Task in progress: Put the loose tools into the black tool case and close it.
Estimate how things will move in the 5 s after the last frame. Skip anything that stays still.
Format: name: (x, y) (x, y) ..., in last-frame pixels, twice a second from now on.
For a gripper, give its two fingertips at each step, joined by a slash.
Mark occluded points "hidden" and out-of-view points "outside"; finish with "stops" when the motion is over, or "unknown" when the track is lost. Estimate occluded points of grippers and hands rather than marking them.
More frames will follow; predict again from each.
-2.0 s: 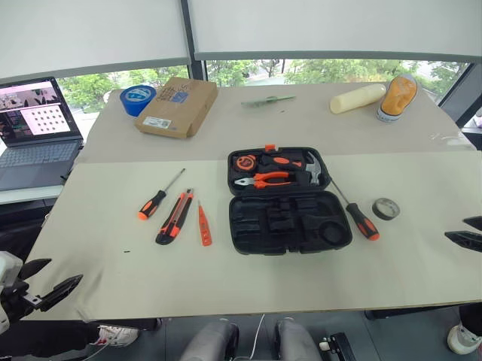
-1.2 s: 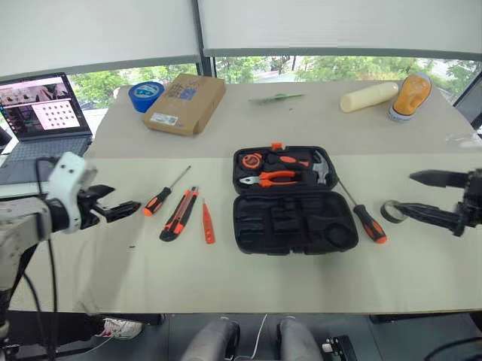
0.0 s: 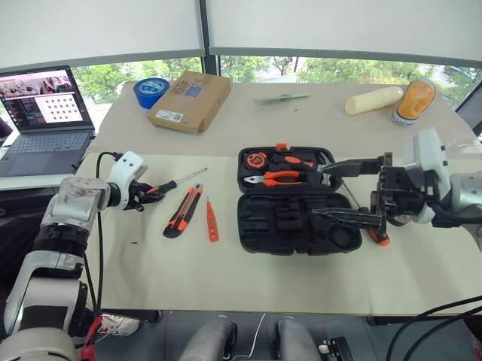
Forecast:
slim black and orange screwdriver: (172, 185) (223, 156) (273, 188) (280, 198) stops
left gripper: (155, 189)/(165, 196) (204, 155)/(210, 166) (254, 184)/(257, 193) (265, 193)/(267, 202) (267, 193)/(267, 207) (276, 198)/(276, 202) (282, 199)/(282, 203) (284, 200)/(284, 204) (287, 201)/(287, 205) (288, 195)/(288, 202) (224, 188)/(224, 220)
right gripper: (322, 170)/(311, 211) (347, 188)/(330, 221) (364, 195)/(345, 226) (368, 196)/(348, 226) (367, 195)/(347, 226) (367, 195)/(347, 225) (368, 195)/(347, 225) (368, 195)/(347, 225) (368, 196)/(347, 225) (368, 199)/(347, 228) (432, 241)/(399, 256)

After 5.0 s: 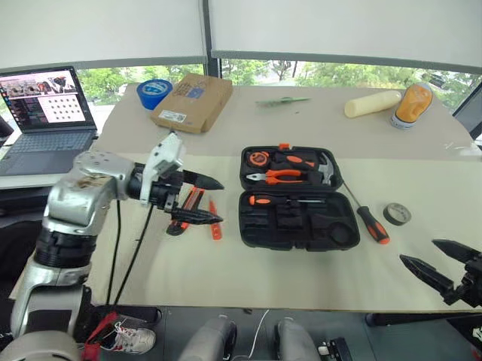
slim black and orange screwdriver: (282, 201) (276, 200) (277, 200) (276, 200) (276, 200) (273, 200) (273, 200) (271, 200) (271, 200) (268, 200) (273, 200)
large black and orange screwdriver: (367, 217) (361, 215) (369, 213) (392, 190) (305, 199) (304, 204) (300, 206) (297, 207) (296, 208) (292, 208) (297, 208)
orange voltage tester pen: (215, 219) (209, 220) (210, 220) (208, 220) (208, 220) (205, 221) (205, 221) (203, 222) (203, 222) (200, 223) (205, 221)
black and orange utility knife: (186, 210) (182, 211) (182, 211) (180, 212) (179, 212) (176, 214) (176, 214) (174, 214) (175, 214) (172, 215) (176, 213)
black electrical tape roll: (397, 214) (392, 211) (393, 211) (390, 211) (390, 211) (387, 208) (387, 208) (386, 208) (386, 208) (383, 206) hidden
black tool case: (296, 199) (291, 198) (292, 198) (290, 198) (290, 198) (287, 197) (287, 197) (285, 197) (285, 197) (282, 196) (287, 197)
left gripper: (224, 188)/(224, 220) (230, 188)/(230, 226) (228, 188)/(229, 225) (226, 185)/(229, 222) (225, 193)/(225, 232) (224, 190)/(225, 229) (226, 187)/(227, 225) (227, 186)/(228, 224) (227, 186)/(228, 223) (216, 190)/(221, 224) (108, 238)/(133, 257)
right gripper: (432, 241)/(399, 256) (403, 225)/(373, 235) (393, 226)/(375, 231) (410, 207)/(395, 211) (329, 196)/(327, 210) (327, 197)/(324, 211) (324, 190)/(323, 217) (307, 186)/(304, 206) (295, 200)/(294, 205) (290, 199)/(289, 204) (293, 186)/(291, 215)

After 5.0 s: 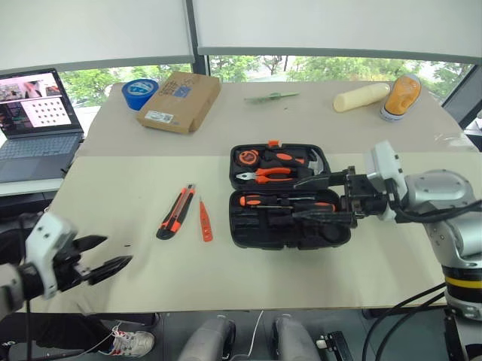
orange voltage tester pen: (205, 221) (211, 220) (204, 221) (204, 221) (206, 220) (207, 220) (206, 220) (200, 220) (214, 199) (246, 210) (260, 211)
left gripper: (108, 238)/(133, 257) (131, 199)/(155, 220) (201, 200)/(210, 207) (215, 212)/(227, 220) (205, 219)/(223, 227) (204, 219)/(216, 225) (203, 218)/(210, 222) (197, 218)/(203, 223) (212, 195)/(215, 204) (239, 207)/(241, 215) (252, 208)/(253, 216)
right gripper: (293, 186)/(291, 215) (287, 189)/(286, 229) (286, 192)/(280, 231) (287, 195)/(279, 233) (288, 197)/(281, 236) (289, 196)/(280, 234) (291, 196)/(280, 234) (291, 198)/(282, 236) (297, 199)/(288, 236) (311, 202)/(300, 239) (314, 202)/(302, 239)

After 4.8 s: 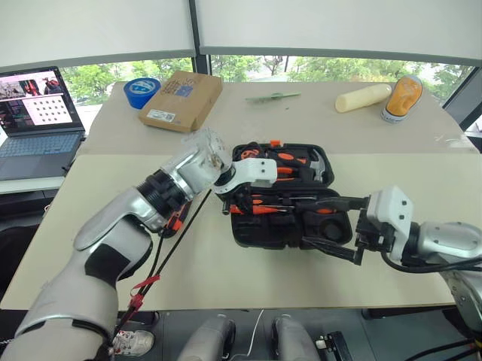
orange voltage tester pen: (257, 210) (266, 214) stops
left gripper: (249, 206)/(250, 214) (257, 211)/(258, 219) (254, 209)/(256, 220) (251, 207)/(254, 221) (250, 196)/(252, 204) (254, 202)/(255, 206) (258, 212)/(259, 216) (263, 211)/(263, 214) (265, 213)/(265, 216) (216, 202)/(225, 217) (145, 197)/(169, 218)
right gripper: (314, 202)/(302, 238) (314, 203)/(301, 239) (313, 203)/(300, 239) (313, 202)/(299, 239) (313, 203)/(299, 239) (315, 204)/(300, 239) (314, 203)/(300, 238) (313, 204)/(298, 239) (311, 206)/(297, 241) (298, 203)/(289, 239) (281, 198)/(275, 235)

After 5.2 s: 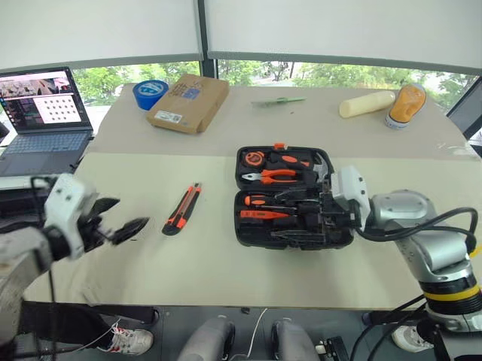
slim black and orange screwdriver: (278, 200) (266, 199) (269, 200) stops
large black and orange screwdriver: (303, 209) (291, 207) (294, 207) stops
orange voltage tester pen: (267, 215) (255, 215) (259, 215) stops
black and orange utility knife: (182, 210) (170, 214) (182, 202) (233, 174) (276, 228) (273, 232) (273, 231) (272, 232) stops
black tool case: (291, 199) (279, 196) (283, 197) stops
left gripper: (120, 200)/(149, 219) (164, 220)/(182, 229) (174, 207)/(185, 216) (219, 173)/(227, 190) (255, 225)/(259, 240) (253, 227)/(257, 241) (254, 225)/(258, 237) (252, 223)/(254, 231) (250, 221)/(251, 226) (250, 225)/(251, 229) (252, 227)/(252, 231)
right gripper: (275, 196)/(270, 234) (278, 207)/(273, 244) (286, 208)/(280, 245) (306, 216)/(299, 254) (319, 221)/(306, 258) (324, 219)/(310, 254) stops

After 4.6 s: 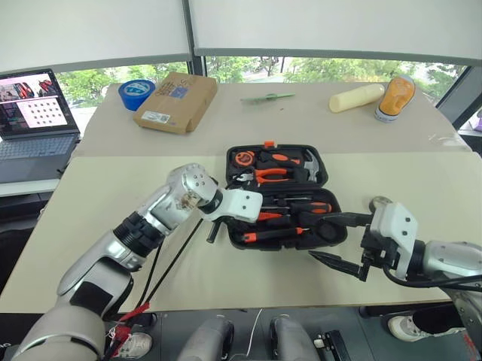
black electrical tape roll: (382, 207) (383, 207) (385, 208) (385, 209) (388, 210) (389, 211) (386, 209) (383, 208) (381, 207) (378, 208) (371, 212)
left gripper: (248, 227)/(249, 232) (253, 226)/(253, 231) (258, 226)/(258, 230) (260, 229)/(261, 233) (272, 228)/(272, 233) (277, 222)/(278, 227) (267, 172)/(273, 193) (252, 179)/(258, 208) (237, 187)/(244, 223) (229, 197)/(235, 236) (228, 212)/(230, 253)
right gripper: (322, 217)/(308, 251) (323, 218)/(309, 252) (324, 219)/(310, 252) (324, 220)/(310, 253) (325, 221)/(310, 255) (331, 224)/(315, 256) (377, 234)/(354, 260) (379, 222)/(357, 245) (381, 210)/(361, 230) (375, 210)/(362, 222) (363, 217)/(355, 223)

